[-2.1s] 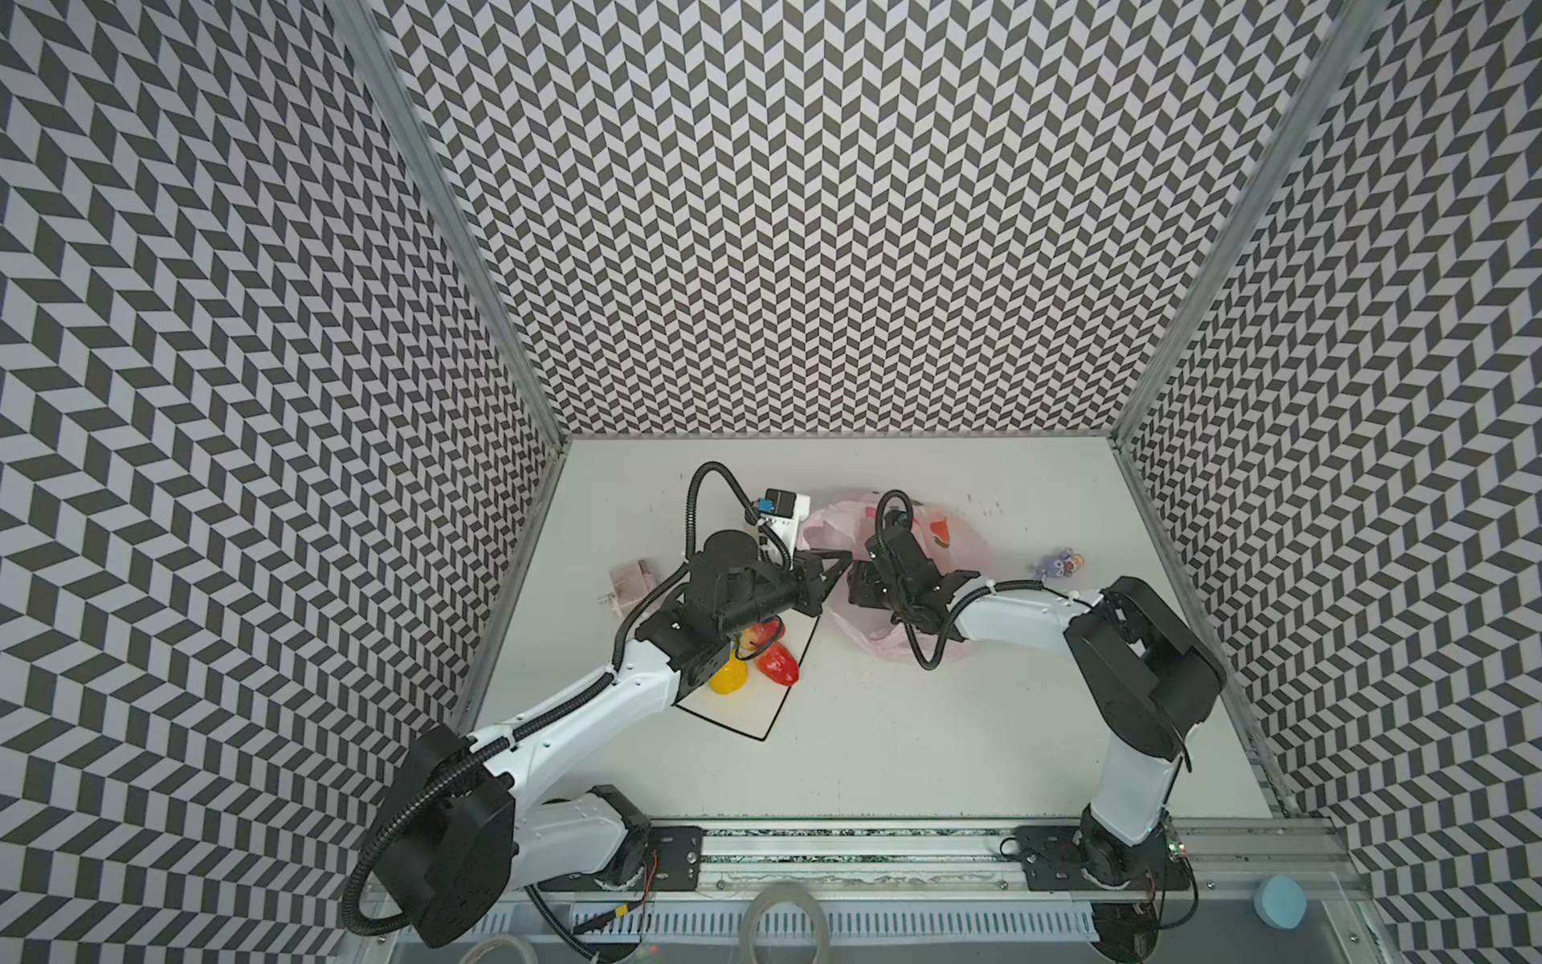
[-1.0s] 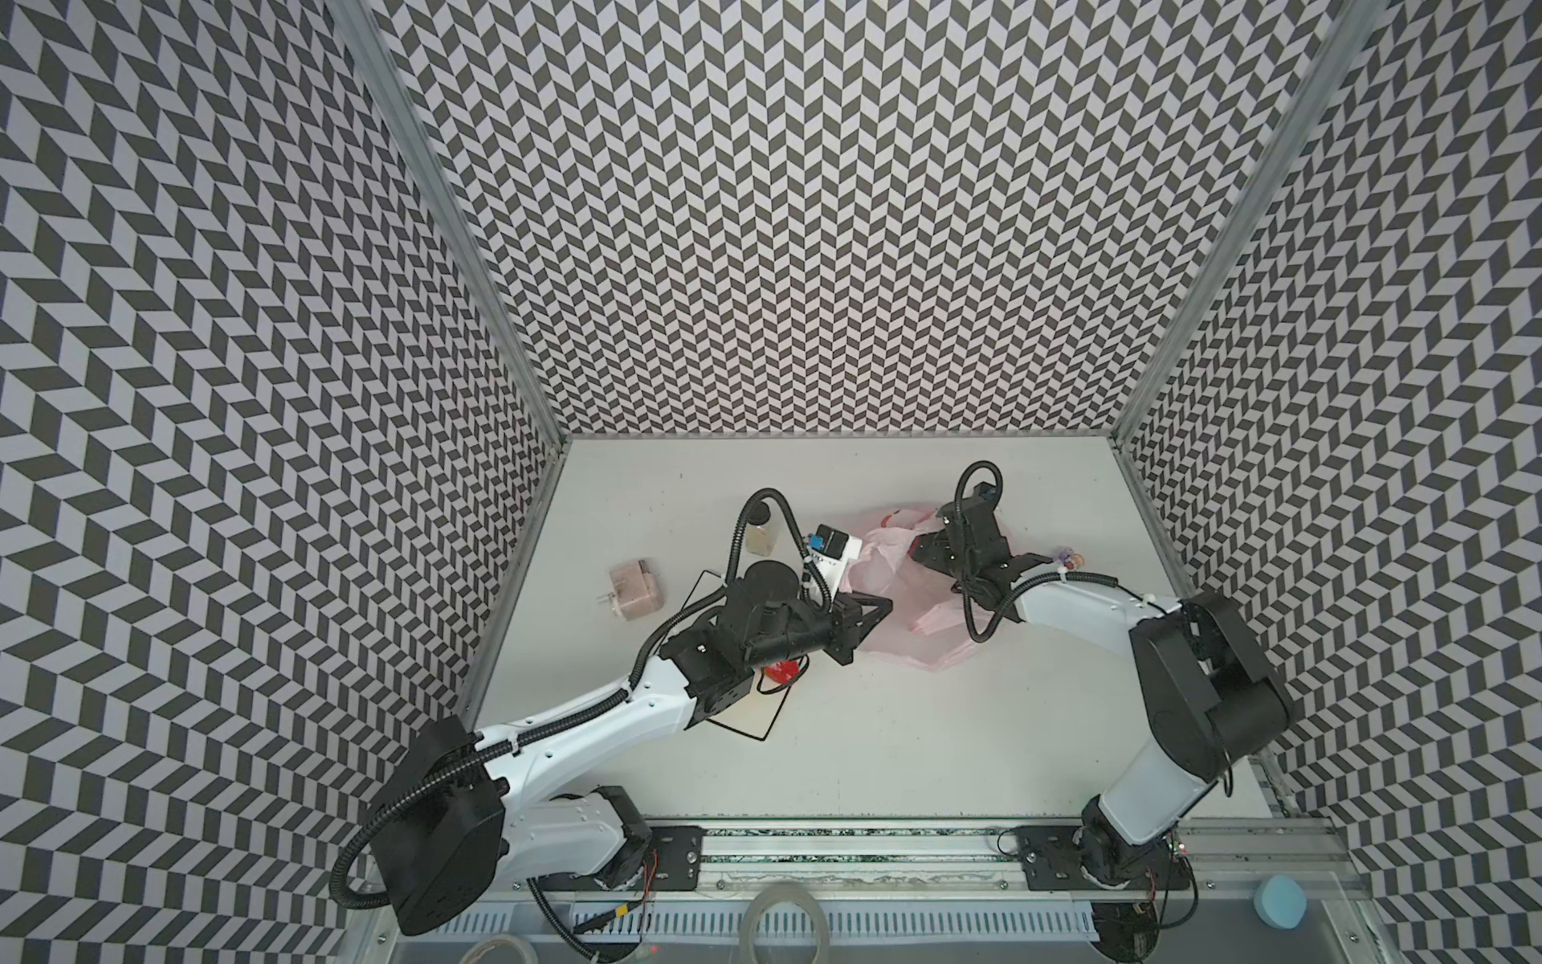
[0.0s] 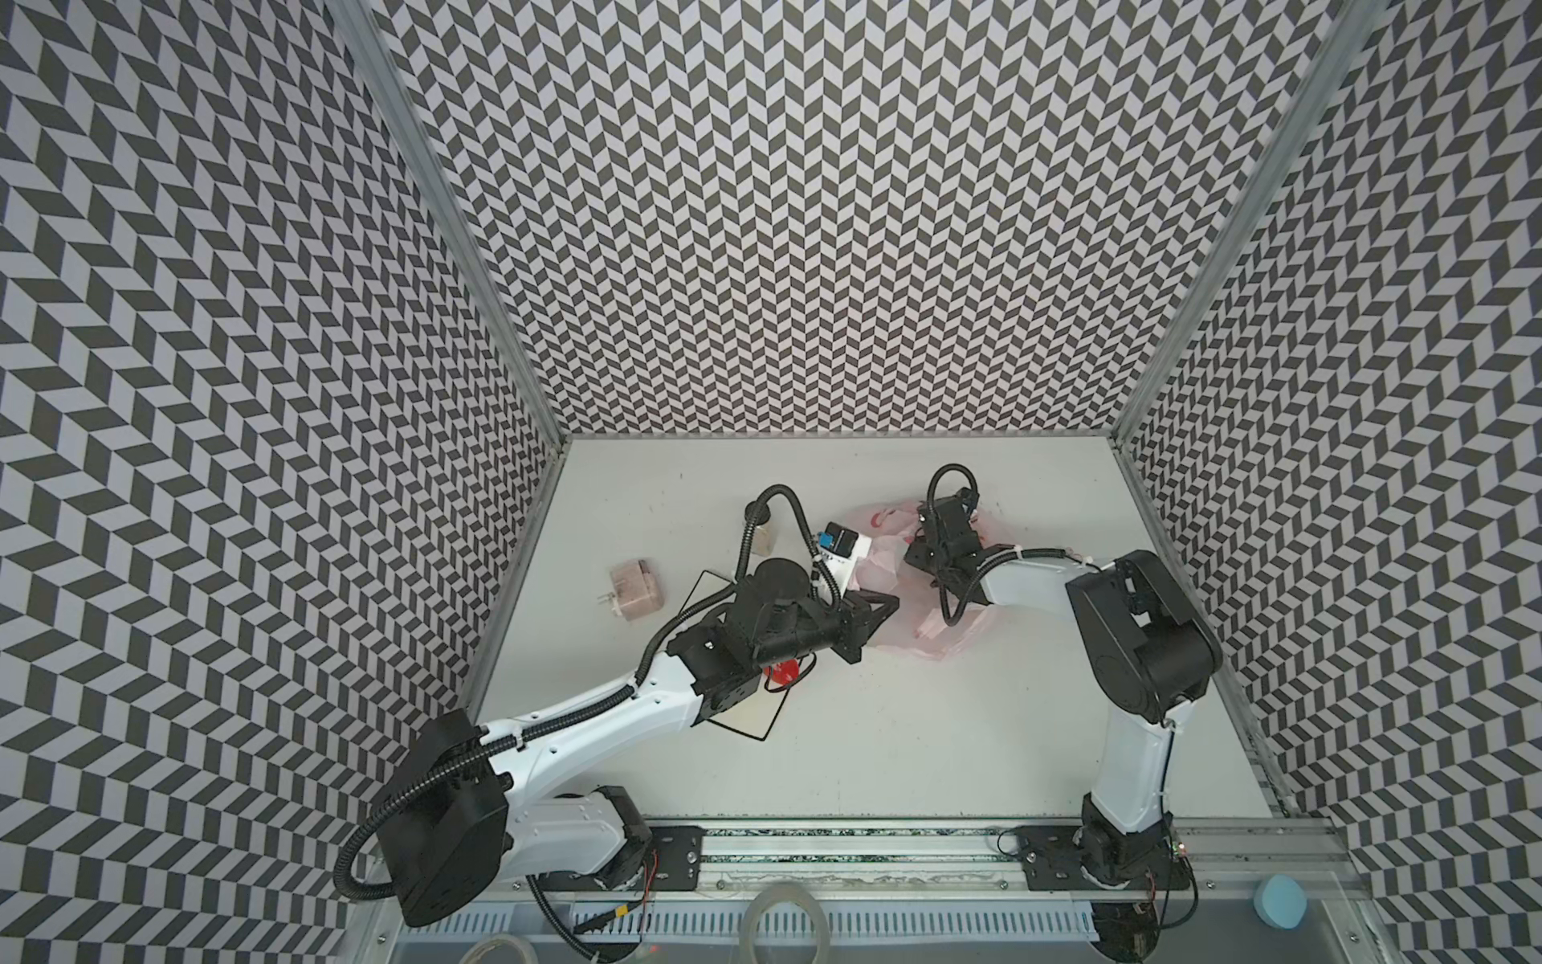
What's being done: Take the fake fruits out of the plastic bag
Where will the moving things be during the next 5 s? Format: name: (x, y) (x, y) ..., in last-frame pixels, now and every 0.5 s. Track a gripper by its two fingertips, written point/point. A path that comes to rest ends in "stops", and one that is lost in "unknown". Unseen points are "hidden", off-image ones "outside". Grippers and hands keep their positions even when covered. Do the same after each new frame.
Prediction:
pink plastic bag: (928, 578) (910, 576) (907, 576) (905, 565) (903, 557) (903, 558) (903, 559) (903, 559) (905, 562) (911, 569) (934, 581)
red and yellow fake strawberry: hidden (927, 551) (912, 561) (846, 632) (779, 693) (755, 690) (745, 684) stops
left gripper: (899, 598)/(899, 602) (874, 587)/(874, 592) (857, 569)/(857, 574) (838, 539)/(838, 544) (825, 520)/(825, 524) (821, 527)/(821, 532) (819, 530)/(819, 535) (819, 530)/(819, 535) (832, 538)/(832, 543) (851, 557)/(851, 562) (898, 590)/(898, 597)
right gripper: (903, 559)/(916, 537) (917, 565)/(926, 539) (901, 570)/(906, 549) (833, 644)/(847, 616) (769, 708)/(789, 676) (744, 705)/(765, 677) (735, 706)/(760, 678) (782, 639)/(810, 635) (832, 579)/(861, 578) (848, 581)/(858, 554) (892, 561)/(899, 533)

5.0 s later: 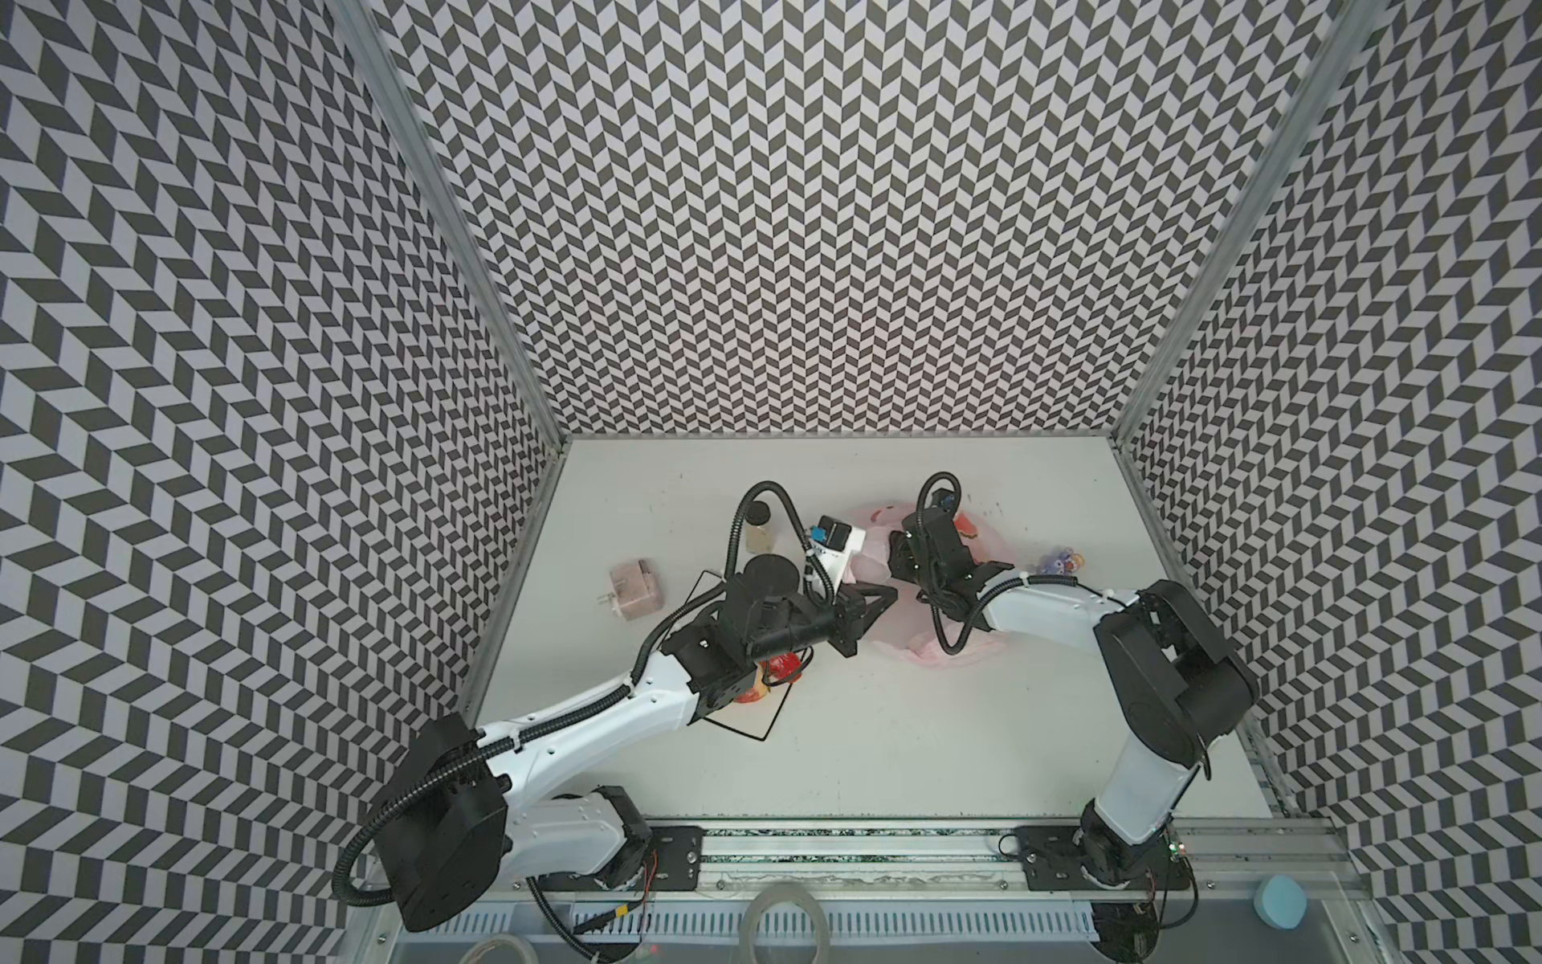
yellow fake pear: hidden hidden hidden (954, 569) (950, 558) (942, 566) (942, 573) (942, 582) (947, 547) (855, 536) (766, 570)
left gripper: (896, 588)/(896, 595) (917, 610)/(917, 617) (931, 625)/(931, 633) (930, 619)/(930, 627) (917, 607)/(917, 613) (896, 586)/(896, 592) (878, 567)/(878, 573) (881, 564)/(881, 569) (850, 562)/(895, 591) (736, 537)/(804, 548) (648, 553)/(717, 536)
right gripper: (889, 562)/(896, 533) (925, 560)/(935, 533) (950, 559)/(960, 533) (950, 562)/(960, 538) (949, 559)/(958, 540) (940, 570)/(937, 546) (939, 583)/(930, 557) (933, 590)/(928, 568) (937, 555)/(932, 533) (845, 541)/(840, 523) (752, 572)/(765, 555)

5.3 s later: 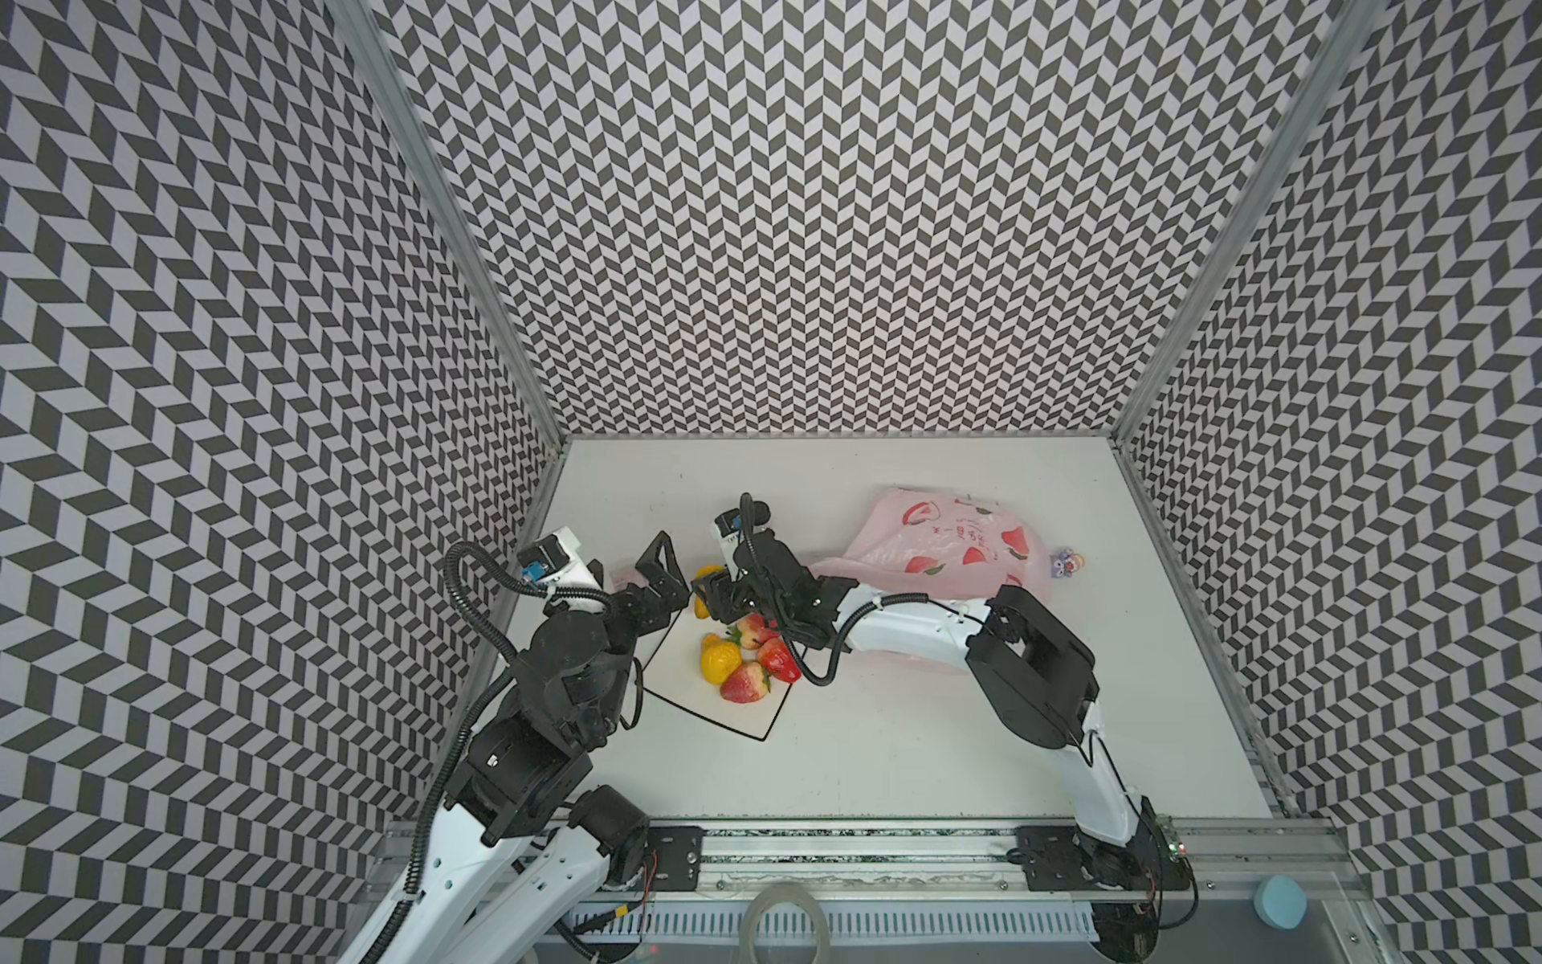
left gripper: (598, 564)/(665, 530) (600, 564)/(667, 532) (606, 563)/(675, 536) (614, 562)/(684, 537) (658, 549)/(727, 546) (753, 566)/(810, 588) (805, 591)/(832, 603) (859, 590)/(860, 596) (884, 591)/(884, 598) (897, 600)/(897, 607) (899, 601)/(899, 607)
right gripper: (696, 593)/(720, 576) (699, 597)/(723, 581) (692, 594)/(722, 574) (685, 586)/(721, 567) (761, 515)/(812, 495) (876, 563)/(919, 551) (887, 614)/(918, 602) (920, 571)/(941, 555) (934, 545)/(955, 524) (921, 542)/(942, 521) (926, 542)/(939, 522)

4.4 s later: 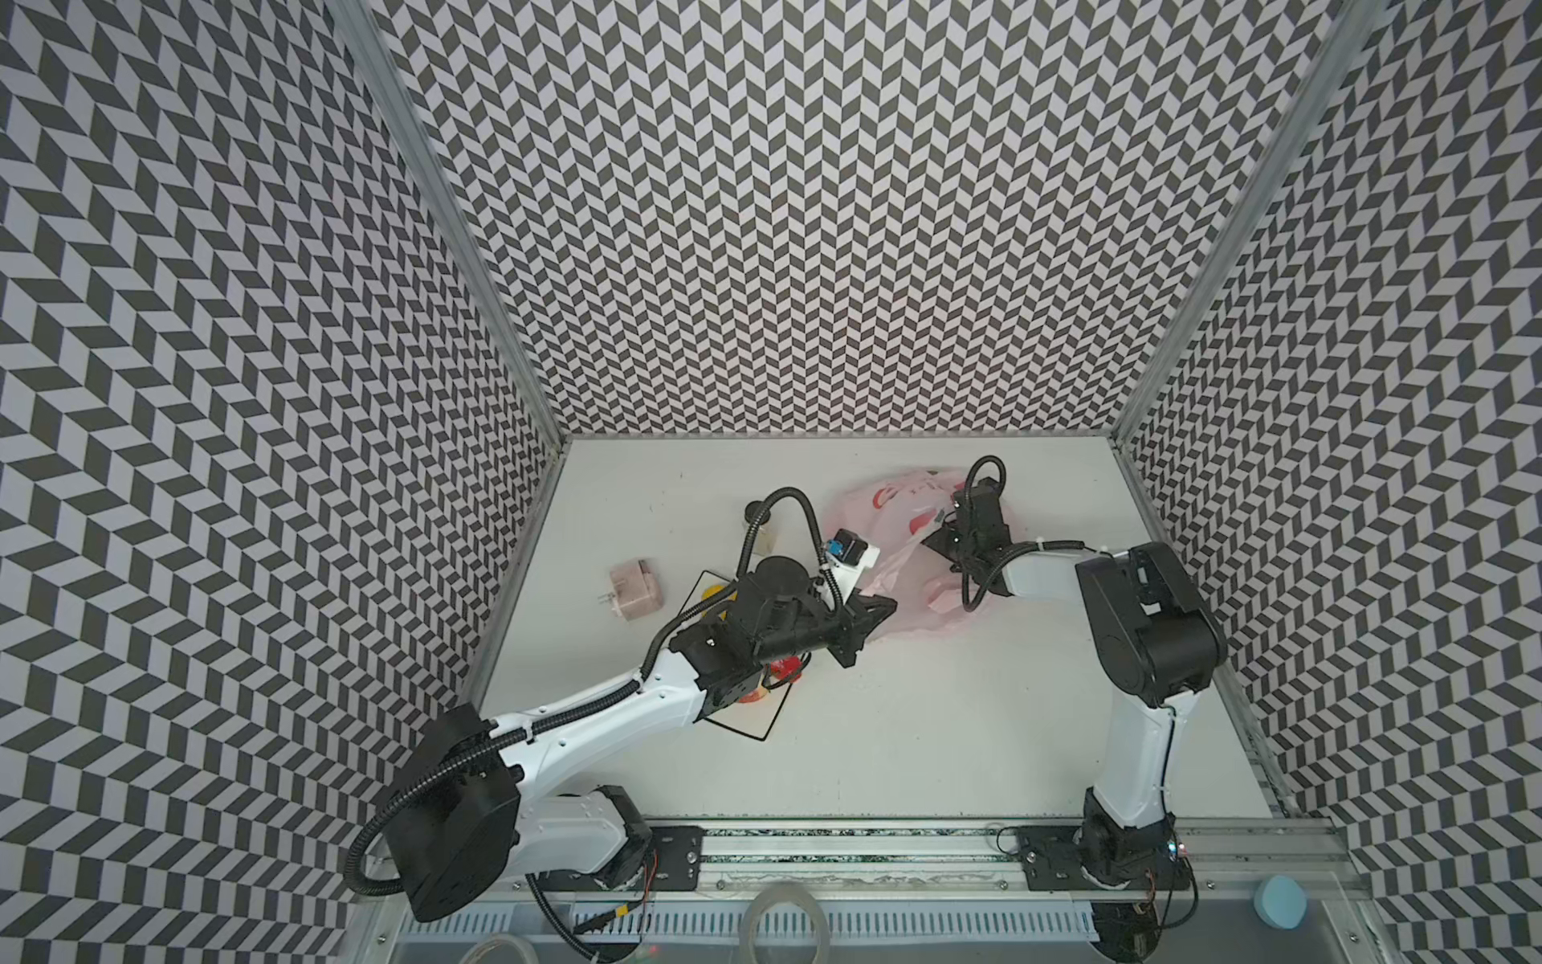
small orange-pink fake cherry: hidden hidden hidden (931, 536) (947, 547) (924, 538) (785, 600) (667, 665) hidden hidden (699, 668)
left gripper: (896, 600)/(896, 607) (899, 601)/(899, 607) (901, 602)/(901, 607) (891, 585)/(891, 590) (884, 578)/(884, 586) (809, 562)/(859, 581) (623, 557)/(679, 529) (518, 591)/(566, 539) (501, 611)/(548, 555) (509, 603)/(558, 546) (575, 548)/(630, 518)
right gripper: (920, 542)/(942, 521) (925, 542)/(940, 522) (930, 542)/(937, 523) (919, 548)/(936, 536) (935, 562)/(957, 549) (910, 552)/(934, 539) (778, 614)/(798, 594) (667, 678)/(680, 659) (675, 682)/(692, 663) (672, 692)/(687, 660) (744, 623)/(779, 612)

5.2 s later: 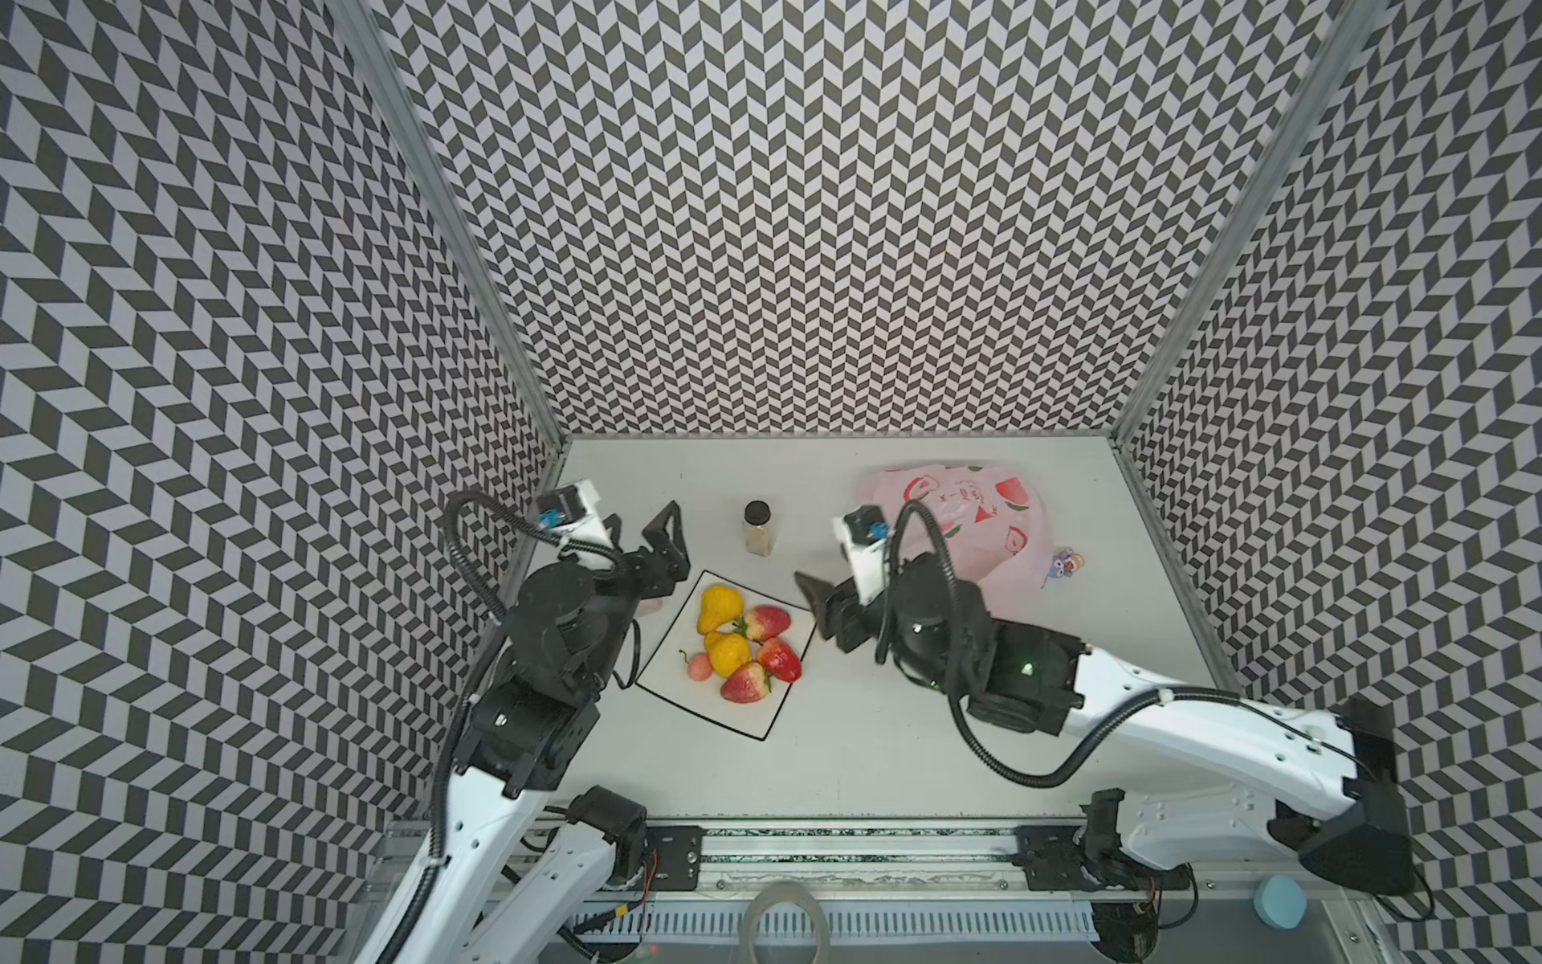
pink plastic bag: (947, 552) (947, 551) (945, 547) (935, 521) (932, 537) (932, 551) stops
left gripper: (614, 516)/(675, 501) (748, 571)/(787, 572) (859, 611)/(876, 623) (870, 602)/(875, 607) (875, 610)/(882, 614) (831, 570)/(877, 576) (623, 550)/(687, 543) (591, 568)/(650, 559) (605, 563)/(660, 554) (615, 547)/(671, 541) (612, 547)/(670, 542)
right gripper: (795, 574)/(843, 581) (914, 566)/(941, 558) (1010, 551)/(1018, 535) (1005, 509)/(1008, 503) (997, 534)/(1001, 527) (1041, 554)/(1055, 517) (1043, 591)/(1077, 553) (1031, 566)/(1080, 562) (1026, 547)/(1082, 560) stops

